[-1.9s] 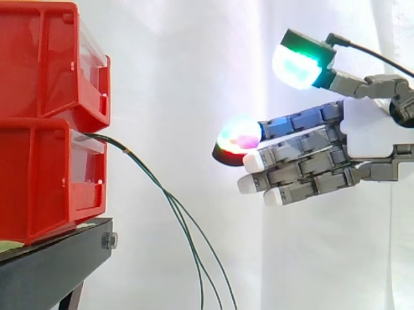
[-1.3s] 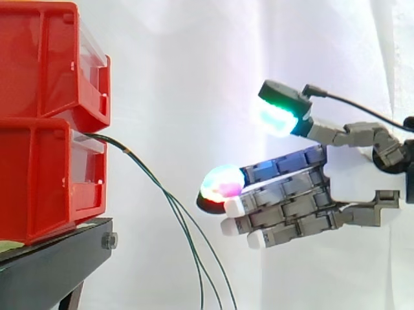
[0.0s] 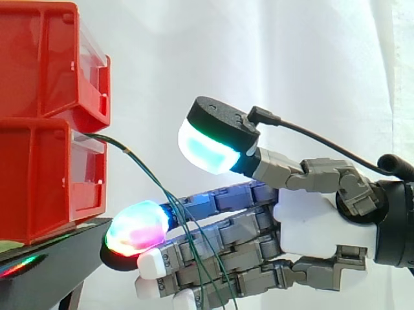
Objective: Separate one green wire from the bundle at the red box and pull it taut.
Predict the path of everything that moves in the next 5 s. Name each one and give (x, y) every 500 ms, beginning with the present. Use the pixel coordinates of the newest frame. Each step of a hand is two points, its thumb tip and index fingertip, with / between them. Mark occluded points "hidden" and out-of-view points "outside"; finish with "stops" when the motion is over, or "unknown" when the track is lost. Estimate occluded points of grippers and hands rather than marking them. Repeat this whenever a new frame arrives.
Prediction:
green wire bundle: (177, 207) (182, 204) (188, 202) (193, 200) (186, 202) (196, 197) (209, 187) (206, 185) (203, 187) (205, 174) (221, 164)
five-fingered robot hand: (193, 152)/(127, 226) (186, 136)/(128, 208) (180, 120)/(129, 191) (173, 105)/(131, 173) (169, 123)/(131, 181) (166, 139)/(138, 173) (161, 135)/(142, 162) (160, 130)/(143, 159) (161, 114)/(143, 158) (155, 118)/(140, 138) (151, 105)/(147, 134)

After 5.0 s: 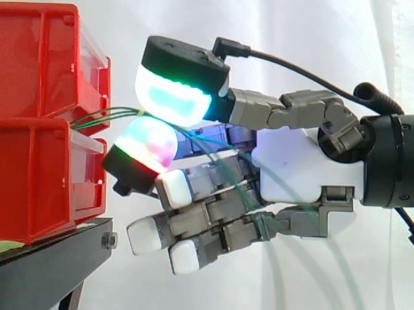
green wire bundle: (221, 164) (217, 179) (212, 185) (215, 177) (207, 179) (213, 181) (218, 184) (222, 187) (225, 192) (227, 186) (229, 180)
five-fingered robot hand: (151, 105)/(147, 134) (155, 119)/(147, 145) (165, 142)/(146, 149) (157, 117)/(146, 141) (158, 121)/(147, 142) (160, 115)/(151, 149) (162, 125)/(155, 161) (164, 134)/(157, 172) (165, 137)/(154, 178) (163, 135)/(154, 170) (162, 133)/(154, 161)

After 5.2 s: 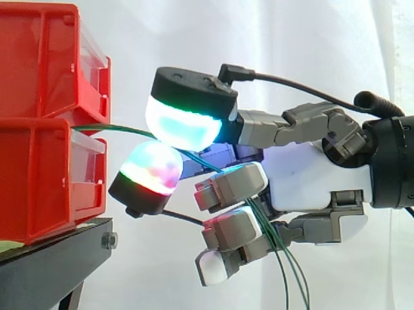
five-fingered robot hand: (162, 130)/(153, 158) (159, 123)/(155, 158) (159, 127)/(157, 159) (159, 127)/(158, 160) (161, 132)/(159, 160) (163, 135)/(159, 161) stops

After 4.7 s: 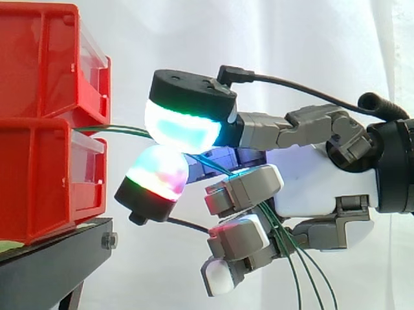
green wire bundle: (236, 179) (236, 180) (240, 180) (242, 173) (243, 173) (243, 172) (247, 173) (256, 163) (261, 152) stops
five-fingered robot hand: (162, 134)/(160, 163) (160, 118)/(161, 164) (166, 137)/(171, 168) (168, 126)/(170, 159) (168, 126)/(171, 159) (168, 118)/(170, 160) (174, 120)/(176, 165) (182, 120)/(185, 157) (189, 114)/(189, 143) (193, 111)/(191, 140) (194, 107)/(192, 141)

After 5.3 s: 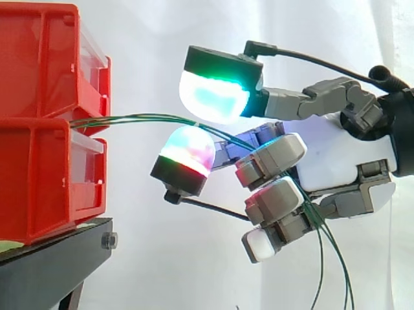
green wire bundle: (259, 152) (261, 153) (258, 154) (259, 153) (263, 153) (263, 155) (264, 157) (263, 159) (265, 159) (272, 155) (246, 165)
five-fingered robot hand: (195, 105)/(193, 141) (193, 113)/(197, 141) (197, 115)/(198, 144) (196, 113)/(198, 144) (196, 117)/(200, 145) (197, 119)/(203, 147) (197, 120)/(206, 150) (195, 119)/(206, 154) (195, 113)/(203, 160) (197, 100)/(196, 168) (199, 107)/(183, 180)

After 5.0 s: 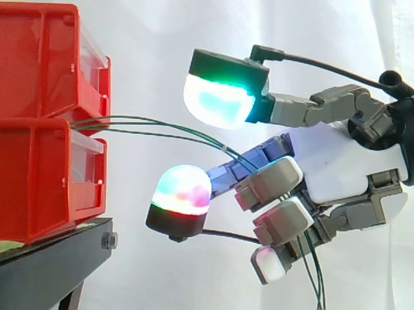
green wire bundle: (246, 165) (267, 148) (280, 137) (293, 130) (307, 121) (316, 118) (323, 114) stops
five-fingered robot hand: (199, 107)/(183, 180) (211, 87)/(199, 153) (231, 89)/(222, 141) (246, 96)/(241, 133) (255, 90)/(256, 118) (261, 87)/(261, 112) (253, 69)/(262, 111) (255, 76)/(265, 110) (264, 83)/(267, 110) (265, 82)/(267, 111) (257, 78)/(267, 112)

